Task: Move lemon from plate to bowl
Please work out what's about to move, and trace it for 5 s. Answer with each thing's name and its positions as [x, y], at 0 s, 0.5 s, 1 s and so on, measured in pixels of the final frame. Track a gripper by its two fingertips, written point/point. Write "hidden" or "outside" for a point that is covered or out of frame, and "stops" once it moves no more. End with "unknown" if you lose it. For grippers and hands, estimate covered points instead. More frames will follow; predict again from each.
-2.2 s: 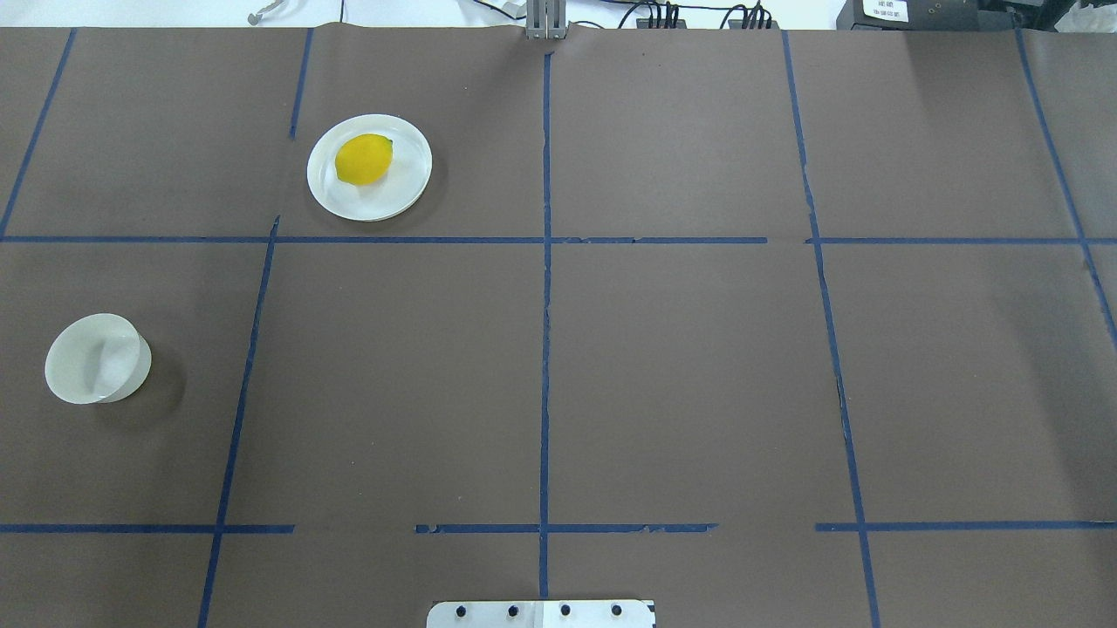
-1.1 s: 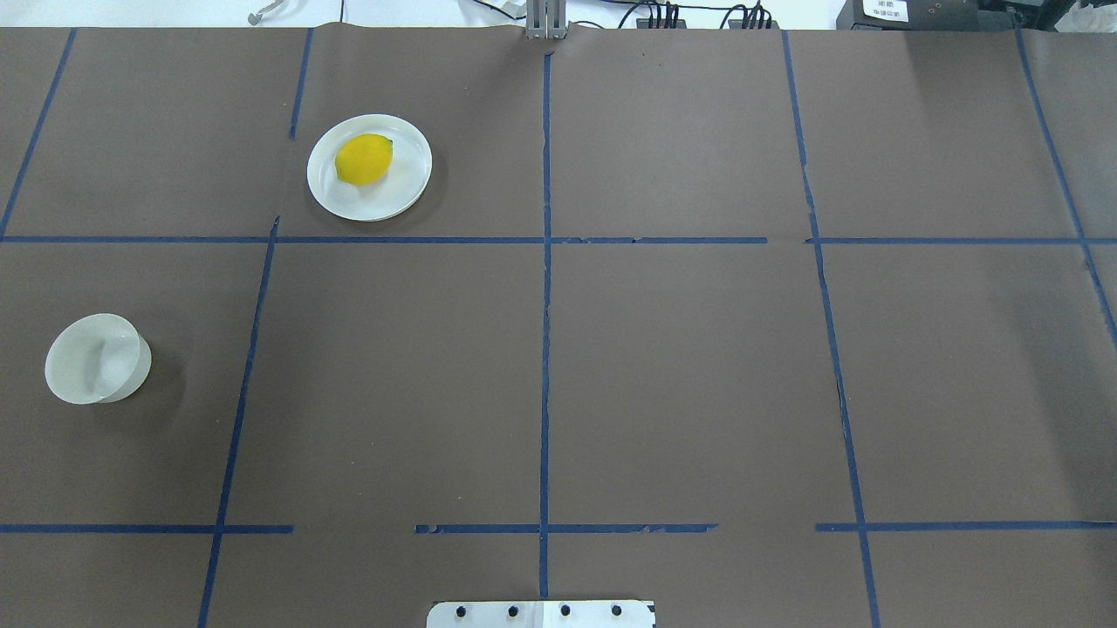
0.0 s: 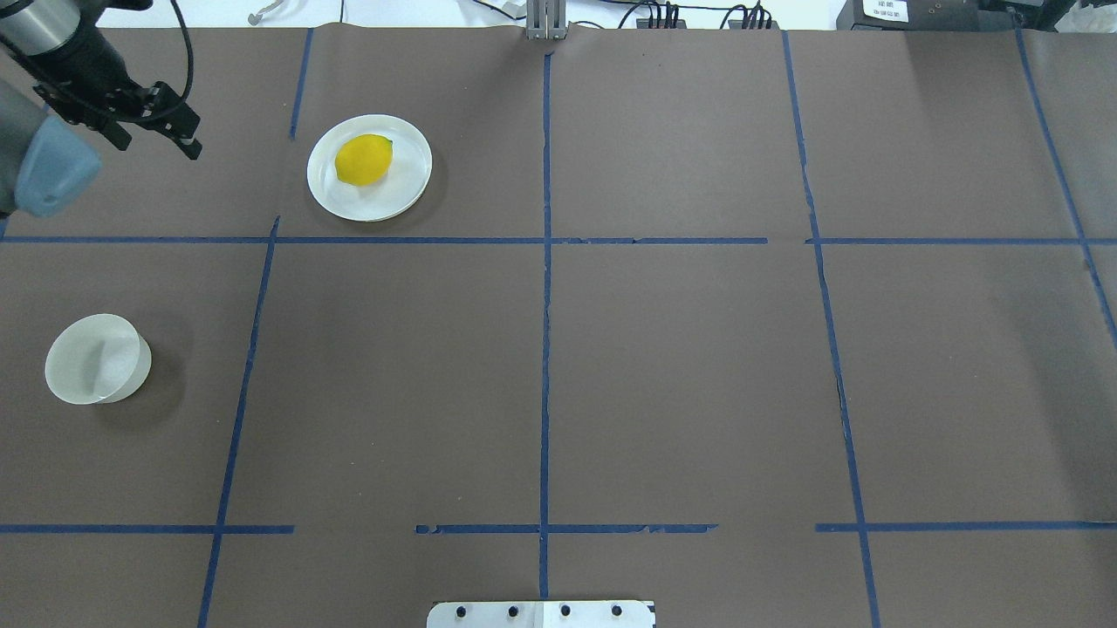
yellow lemon: [363, 159] [363, 159] [363, 159] [363, 159] [363, 159] [363, 159] [363, 159] [358, 154] [349, 145] [341, 137] [284, 151]
robot's left gripper: [132, 144]/[195, 153] [242, 112]/[303, 115] [306, 122]/[364, 125] [329, 141]/[385, 145] [336, 155]/[391, 160] [340, 162]/[395, 167] [341, 163]/[395, 168] [347, 162]/[391, 167] [342, 162]/[387, 167] [328, 141]/[374, 145] [285, 138]/[334, 140]

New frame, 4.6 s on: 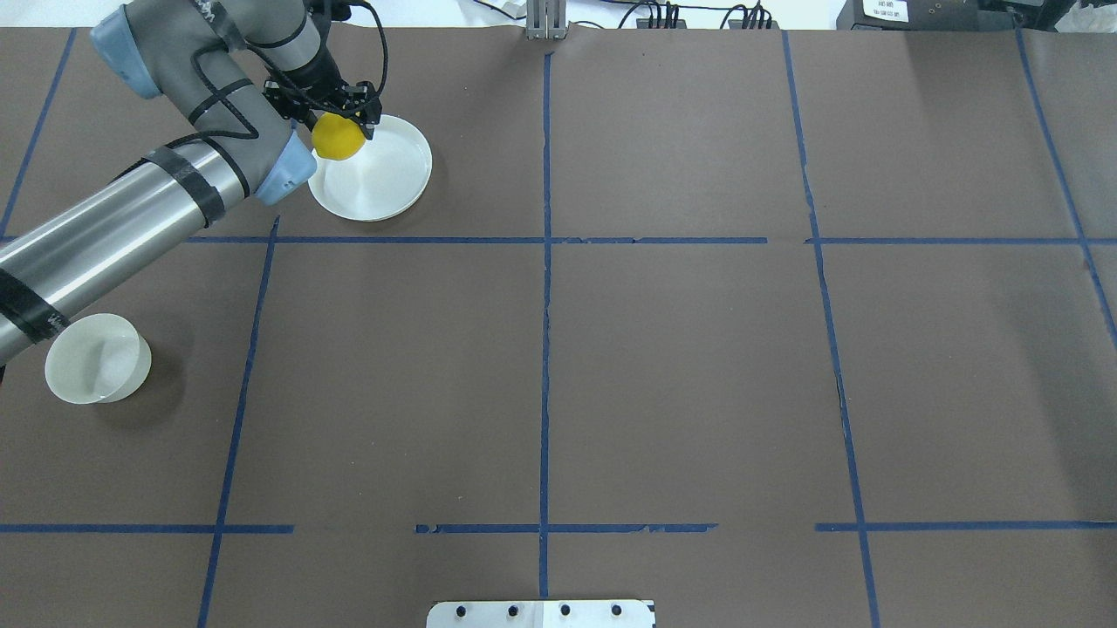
yellow lemon: [339, 134] [265, 157] [180, 204] [109, 276] [82, 336] [86, 351] [96, 369] stops
robot's left gripper: [322, 135]/[369, 138] [262, 145]/[313, 148] [131, 215]/[188, 220] [46, 294]/[106, 295] [66, 328]/[124, 326] [56, 351]/[114, 349] [52, 354]/[118, 353] [58, 353]/[125, 357] outside/[59, 320] outside outside

